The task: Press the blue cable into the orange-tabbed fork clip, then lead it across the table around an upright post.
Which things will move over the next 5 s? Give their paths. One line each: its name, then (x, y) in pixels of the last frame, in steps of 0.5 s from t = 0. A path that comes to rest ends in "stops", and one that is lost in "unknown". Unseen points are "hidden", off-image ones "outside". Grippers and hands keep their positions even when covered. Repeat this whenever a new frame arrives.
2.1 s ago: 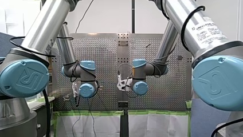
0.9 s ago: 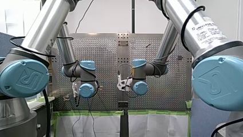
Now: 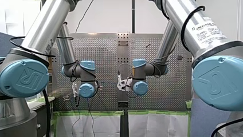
robot's left gripper: (95, 84) (95, 84) (95, 84) (95, 84) (95, 84) (95, 84) (95, 84) (95, 90) (95, 90) (95, 90) (97, 89)
robot's right gripper: (130, 81) (130, 81) (130, 81) (130, 81) (130, 81) (130, 81) (130, 81) (130, 81) (130, 82) (132, 95) (132, 98)

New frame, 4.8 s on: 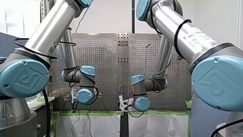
robot's left gripper: (95, 91) (94, 87) (88, 91) (87, 93) (85, 93) (87, 92) (87, 91) (86, 93) (86, 96) (85, 95) (87, 92)
robot's right gripper: (133, 102) (129, 93) (126, 97) (125, 99) (123, 95) (122, 90) (123, 94) stops

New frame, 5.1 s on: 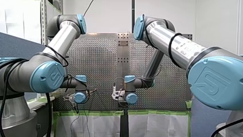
robot's left gripper: (87, 92) (86, 93) (87, 92) (86, 92) (87, 91) (87, 89) (88, 91) (86, 91) (84, 97) (85, 101) (87, 101)
robot's right gripper: (122, 92) (122, 94) (122, 94) (125, 93) (127, 90) (128, 88) (129, 89) stops

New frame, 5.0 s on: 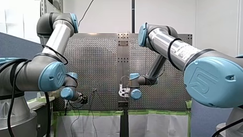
robot's left gripper: (87, 101) (87, 95) (87, 88) (86, 87) (87, 91) (88, 96) (88, 95) stops

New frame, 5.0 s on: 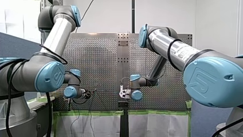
robot's left gripper: (90, 94) (94, 95) (100, 92) (100, 91) (98, 90) (98, 89) (99, 88) (99, 89) (101, 92) stops

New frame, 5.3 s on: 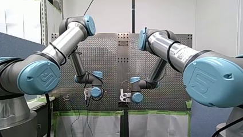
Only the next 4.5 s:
blue cable: (85, 114) (86, 113) (87, 112) (87, 109) (88, 107) (89, 104) (90, 101) (91, 99) (91, 98) (91, 97)
robot's left gripper: (101, 91) (101, 91) (104, 86) (107, 79) (108, 68) (107, 57) (108, 45) (109, 40) (113, 34) (117, 30)
robot's right gripper: (130, 96) (130, 96) (130, 89) (129, 80) (128, 69) (128, 56) (129, 43) (134, 32) (139, 30) (143, 30)

